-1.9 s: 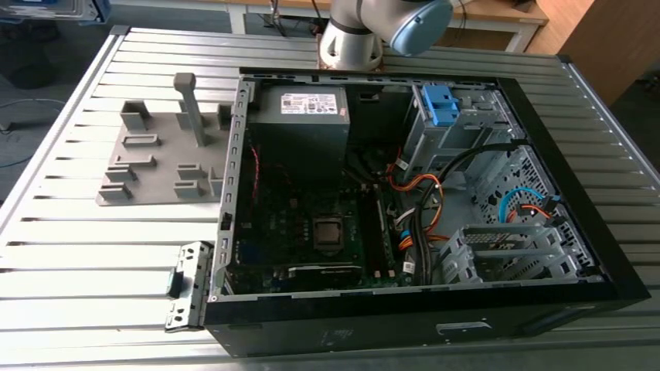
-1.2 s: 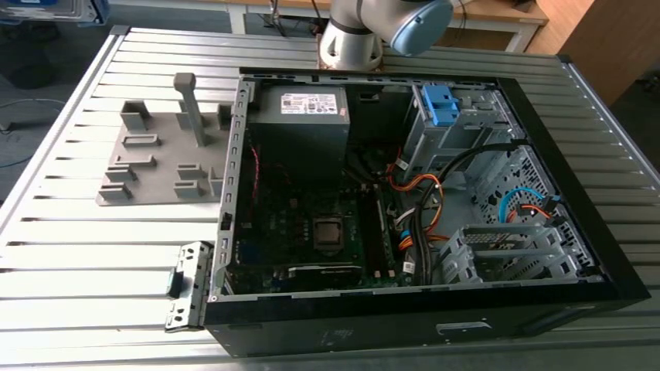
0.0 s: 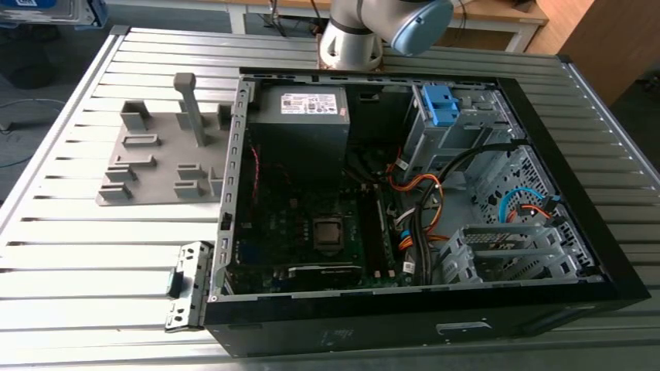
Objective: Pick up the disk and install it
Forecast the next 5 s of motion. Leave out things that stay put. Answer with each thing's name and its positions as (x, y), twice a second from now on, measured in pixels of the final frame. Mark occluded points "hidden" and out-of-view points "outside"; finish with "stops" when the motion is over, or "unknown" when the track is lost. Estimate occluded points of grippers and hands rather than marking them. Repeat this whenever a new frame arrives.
hard disk in blue caddy: (53, 12) (52, 13) (52, 14) (52, 14) (53, 15) (56, 16) (59, 18) (63, 21) (67, 24) (71, 29) (74, 34)

